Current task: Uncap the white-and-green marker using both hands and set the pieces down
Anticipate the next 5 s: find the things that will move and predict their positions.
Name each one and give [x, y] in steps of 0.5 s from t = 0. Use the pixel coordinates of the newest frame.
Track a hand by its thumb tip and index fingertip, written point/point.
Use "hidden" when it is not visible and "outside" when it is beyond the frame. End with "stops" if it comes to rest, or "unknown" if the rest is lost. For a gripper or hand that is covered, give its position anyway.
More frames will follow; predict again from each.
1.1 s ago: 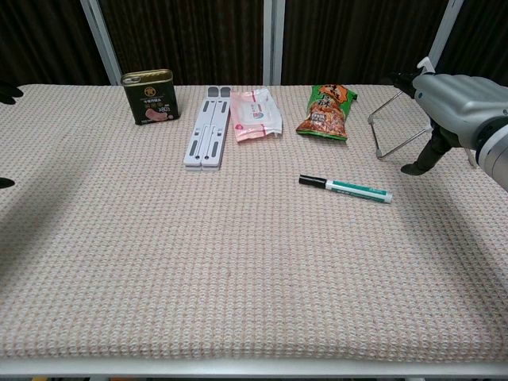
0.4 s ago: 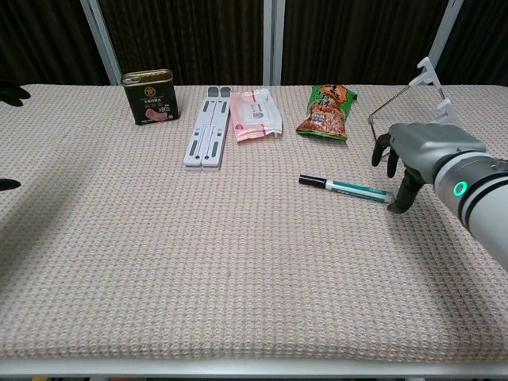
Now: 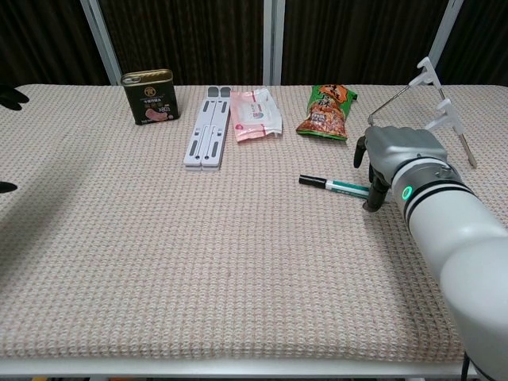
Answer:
white-and-green marker: [351, 190] [351, 190] [350, 190] [348, 191] [347, 192] [346, 186] [339, 151] [301, 130] [253, 123] [238, 123] [230, 125]
black marker cap: [313, 182] [313, 182] [312, 181] [311, 181] [310, 180] [308, 176] [296, 146] [255, 134] [206, 122] [191, 120] [183, 121]
left robot hand: [16, 187]/[28, 101] [20, 189]/[33, 104] [20, 192]/[34, 108] [19, 194]/[32, 109] [19, 195]/[33, 110] [21, 194]/[34, 110] [38, 175]/[49, 92] [91, 136]/[97, 59] [136, 136]/[138, 92] [162, 132]/[162, 102] [175, 137]/[176, 115]
right robot hand: [366, 206]/[356, 167] [370, 206]/[360, 171] [366, 210]/[356, 177] [361, 209]/[352, 184] [359, 208]/[350, 186] [358, 201]/[349, 180] [351, 163]/[339, 146] [316, 142]/[299, 125] [268, 138]/[253, 119] [252, 139]/[238, 119] [242, 142]/[230, 120]

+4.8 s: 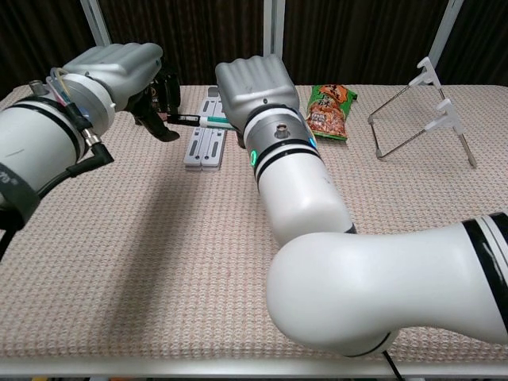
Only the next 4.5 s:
white-and-green marker: [230, 124] [229, 126] [228, 130] [228, 131] [232, 132] [254, 134] [311, 159] [334, 182] [332, 190] [333, 187]
black marker cap: [183, 120] [183, 123] [182, 126] [182, 126] [186, 126] [169, 124] [142, 151] [136, 181] [141, 198] [141, 198]
left robot hand: [178, 136]/[176, 113] [169, 139]/[175, 117] [169, 134]/[171, 123] [172, 134]/[173, 126] [177, 134]/[177, 125] [160, 131]/[159, 121] [133, 158]/[133, 149] [125, 186]/[126, 162] [101, 183]/[100, 140] [60, 160]/[55, 107]
right robot hand: [242, 141]/[230, 119] [241, 144]/[229, 121] [240, 147]/[228, 125] [240, 149]/[228, 127] [242, 148]/[231, 127] [266, 150]/[253, 129] [325, 173]/[310, 154] [353, 192]/[336, 171] [375, 181]/[356, 148] [403, 153]/[387, 109]

